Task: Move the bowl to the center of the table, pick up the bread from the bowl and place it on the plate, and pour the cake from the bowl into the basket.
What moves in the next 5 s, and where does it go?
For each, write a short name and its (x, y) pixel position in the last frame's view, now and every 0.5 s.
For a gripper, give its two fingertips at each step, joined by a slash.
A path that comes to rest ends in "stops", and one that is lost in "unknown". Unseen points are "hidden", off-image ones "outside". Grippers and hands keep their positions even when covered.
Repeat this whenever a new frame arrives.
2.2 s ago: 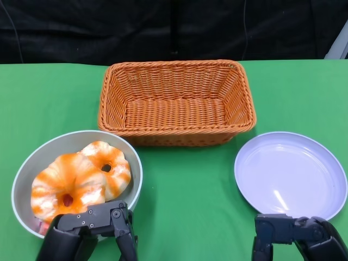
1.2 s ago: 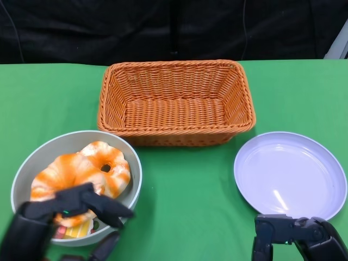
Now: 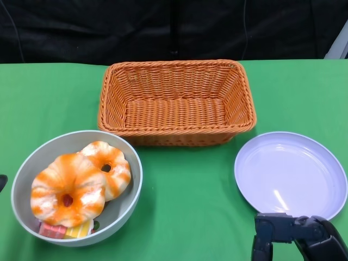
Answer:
pale gray-green bowl: (77, 188) (77, 188) (78, 187) (90, 187) (116, 186) (144, 187) (173, 188) (185, 188) (190, 189) stops
orange-striped ring bread 1: (68, 190) (68, 190) (70, 189) (84, 188) (110, 188) (138, 188) (168, 189) (180, 190) (185, 190) (182, 191) (180, 189)
orange-striped ring bread 2: (101, 171) (101, 171) (102, 171) (113, 170) (137, 169) (161, 169) (186, 170) (197, 172) (203, 172) stops
pink cake slice: (53, 220) (53, 220) (54, 219) (66, 217) (94, 216) (122, 216) (154, 217) (166, 217) (170, 217) (168, 218) (166, 219)
yellow cake slice: (80, 221) (80, 221) (81, 220) (92, 219) (119, 219) (147, 219) (177, 220) (190, 220) (194, 220) (193, 221) (190, 222)
purple cake slice: (48, 219) (48, 219) (49, 219) (60, 217) (86, 216) (113, 216) (142, 216) (153, 217) (158, 217) stops
left black robot gripper: (7, 177)/(0, 125) outside (20, 194)/(8, 180) (45, 194)/(32, 186) (70, 192)/(59, 186) (94, 196)/(86, 186) (121, 200)/(116, 187) (133, 205)/(127, 187) (139, 208)/(133, 185) (139, 204)/(134, 180) (133, 201)/(130, 177)
right black robot gripper: (283, 260)/(261, 260) (284, 260)/(262, 260) (285, 260)/(263, 260) (285, 260)/(263, 260) (275, 256)/(254, 247) (250, 245)/(232, 212) (221, 235)/(204, 179) (208, 219)/(191, 158) (200, 205)/(183, 144) (191, 206)/(176, 151) (188, 197)/(173, 159)

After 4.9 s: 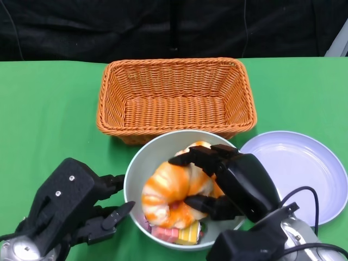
pale gray-green bowl: (188, 190) (189, 189) (190, 189) (190, 189) (190, 189) (190, 189) (190, 189) (190, 189) (191, 188) (195, 187) (200, 185)
orange-striped ring bread 1: (177, 193) (190, 174) (224, 151) (284, 146) (297, 156) (299, 170) (300, 184) stops
pink cake slice: (165, 220) (168, 215) (168, 214) (168, 214) (168, 214) (168, 214) (168, 214) (168, 214) (169, 213) (175, 209) (182, 205)
yellow cake slice: (189, 223) (192, 219) (193, 219) (193, 219) (193, 219) (193, 219) (193, 219) (193, 219) (194, 218) (199, 214) (204, 210)
purple cake slice: (156, 219) (157, 217) (158, 216) (158, 216) (158, 216) (158, 216) (158, 216) (158, 216) (159, 216) (163, 211) (168, 207)
left black robot gripper: (134, 203)/(131, 179) (126, 195)/(126, 167) (116, 195)/(118, 164) (114, 194)/(116, 160) (113, 195)/(116, 161) (114, 197)/(117, 162) (114, 198)/(117, 164) (118, 200)/(121, 165) (122, 203)/(125, 167) (127, 206)/(130, 170) (132, 208)/(135, 172)
right black robot gripper: (184, 200)/(169, 161) (202, 185)/(189, 149) (239, 164)/(231, 123) (294, 157)/(285, 118) (304, 160)/(297, 114) (302, 165)/(298, 110) (300, 170)/(299, 105) (252, 176)/(245, 102) (219, 192)/(203, 117) (210, 199)/(194, 135) (202, 206)/(185, 153)

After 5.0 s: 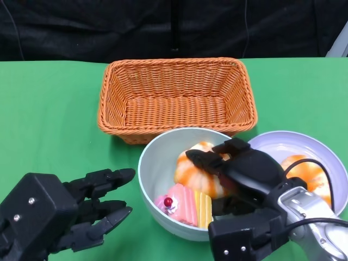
pale gray-green bowl: (200, 185) (192, 191) (191, 193) (191, 193) (191, 193) (196, 198) (197, 200) stops
orange-striped ring bread 2: (206, 171) (200, 171) (202, 159) (205, 142) (203, 169) (188, 190) (191, 190) (194, 190) stops
pink cake slice: (182, 205) (172, 218) (174, 215) (179, 207) (181, 229) (167, 230) (159, 230) (164, 228) stops
yellow cake slice: (204, 210) (197, 217) (201, 211) (208, 200) (207, 222) (192, 228) (186, 224) (189, 227) stops
purple cake slice: (168, 207) (165, 222) (167, 226) (169, 226) (165, 225) hidden hidden hidden hidden hidden hidden
right black robot gripper: (202, 206)/(185, 153) (199, 202)/(184, 170) (203, 191)/(191, 168) (211, 179)/(196, 153) (208, 202)/(192, 176) (193, 210)/(166, 175) (194, 200)/(173, 134) (209, 191)/(188, 121) (219, 204)/(186, 147) (213, 220)/(183, 166) (208, 216)/(185, 174)

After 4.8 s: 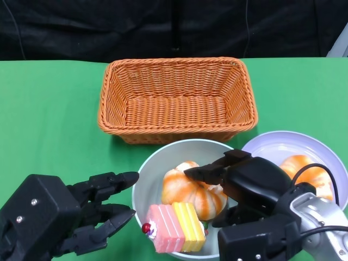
orange-striped ring bread 2: (195, 190) (192, 185) (179, 172) (184, 158) (210, 139) (244, 136) (278, 135) (289, 146) (280, 169) (276, 173) (274, 171)
pink cake slice: (164, 228) (169, 227) (180, 237) stops
yellow cake slice: (189, 227) (193, 224) (202, 227) (202, 236) stops
left black robot gripper: (135, 210)/(139, 175) (136, 210)/(140, 175) (136, 211)/(140, 176) (136, 211)/(140, 175) (136, 211)/(140, 175) (132, 208)/(136, 170) (128, 204)/(133, 165) (127, 204)/(132, 164) (128, 206)/(132, 165) (123, 216)/(140, 173) (116, 228)/(150, 184)
right black robot gripper: (212, 223)/(184, 172) (205, 208)/(186, 175) (203, 183)/(187, 174) (211, 169)/(194, 161) (236, 154)/(220, 143) (271, 153)/(252, 139) (306, 152)/(286, 135) (317, 162)/(298, 135) (307, 181)/(292, 138) (299, 191)/(289, 137) (291, 198)/(286, 134)

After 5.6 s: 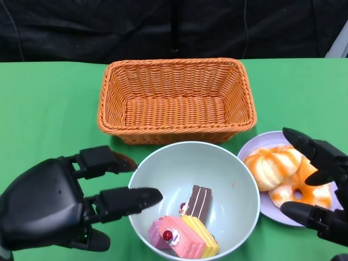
pale gray-green bowl: (194, 201) (194, 201) (192, 201) (186, 178) (201, 211) (184, 247) (176, 240) (162, 224) (148, 208) (144, 203) (142, 201)
pink cake slice: (182, 238) (182, 238) (179, 232) (206, 211) (202, 253) hidden hidden hidden (120, 237) (121, 236) (122, 235)
yellow cake slice: (202, 237) (202, 237) (199, 231) (202, 193) (206, 234) (168, 260) (162, 256) (152, 243) (143, 230) (141, 226) (142, 225)
purple cake slice: (164, 234) (164, 234) (167, 238) (170, 213) (164, 237) (144, 245) (137, 233) (126, 219) (116, 205) stops
chocolate cake slice: (198, 205) (198, 205) (197, 204) (194, 177) (205, 213) (193, 249) (187, 238) (175, 227) (163, 217) (161, 213) (161, 211)
left black robot gripper: (108, 243)/(162, 197) (123, 239)/(172, 216) (130, 231)/(164, 219) (133, 215)/(152, 209) (132, 219)/(152, 219) (116, 222)/(133, 227) (108, 214)/(128, 214) (100, 198)/(124, 189) (91, 182)/(121, 165) (84, 197)/(123, 160) (77, 221)/(126, 160)
right black robot gripper: (281, 207)/(283, 129) (277, 208)/(282, 128) (276, 208)/(281, 128) (275, 211)/(279, 131) (275, 212)/(279, 132) (275, 208)/(278, 132) (276, 206)/(275, 136) (276, 206)/(275, 137) (276, 207)/(274, 139) (275, 207)/(274, 141) (275, 208)/(273, 142)

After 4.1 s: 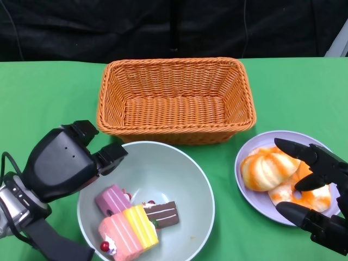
pale gray-green bowl: (146, 205) (144, 203) (142, 201) (141, 201) (141, 201) (140, 201) (145, 197) (148, 191) (151, 186) (163, 146) (180, 109)
pink cake slice: (120, 237) (121, 236) (122, 235) (122, 235) (122, 235) (121, 235) (129, 233) (141, 229) (147, 225) (162, 196) hidden
yellow cake slice: (141, 227) (141, 226) (142, 224) (142, 224) (142, 224) (140, 225) (145, 219) (153, 212) (159, 206) (175, 164) (191, 120)
purple cake slice: (114, 202) (113, 203) (113, 205) (113, 205) (113, 205) (113, 204) (116, 204) (117, 205) (119, 204) (129, 182) hidden
chocolate cake slice: (160, 215) (161, 213) (161, 210) (162, 210) (161, 210) (160, 210) (163, 205) (167, 196) (174, 189) (188, 147) (200, 112)
left black robot gripper: (90, 178)/(121, 160) (83, 202)/(124, 160) (75, 226)/(127, 160) (60, 246)/(121, 177) (61, 234)/(107, 209) (73, 222)/(111, 208) (86, 220)/(116, 213) (94, 224)/(117, 219) (97, 230)/(120, 219) (120, 206)/(137, 184) (154, 169)/(166, 123)
right black robot gripper: (276, 207)/(274, 140) (275, 207)/(274, 141) (275, 208)/(273, 143) (276, 209)/(273, 144) (275, 209)/(273, 145) (276, 210)/(274, 145) (276, 211)/(274, 146) (275, 211)/(272, 147) (274, 211)/(271, 147) (268, 221)/(257, 179) (263, 241)/(240, 241)

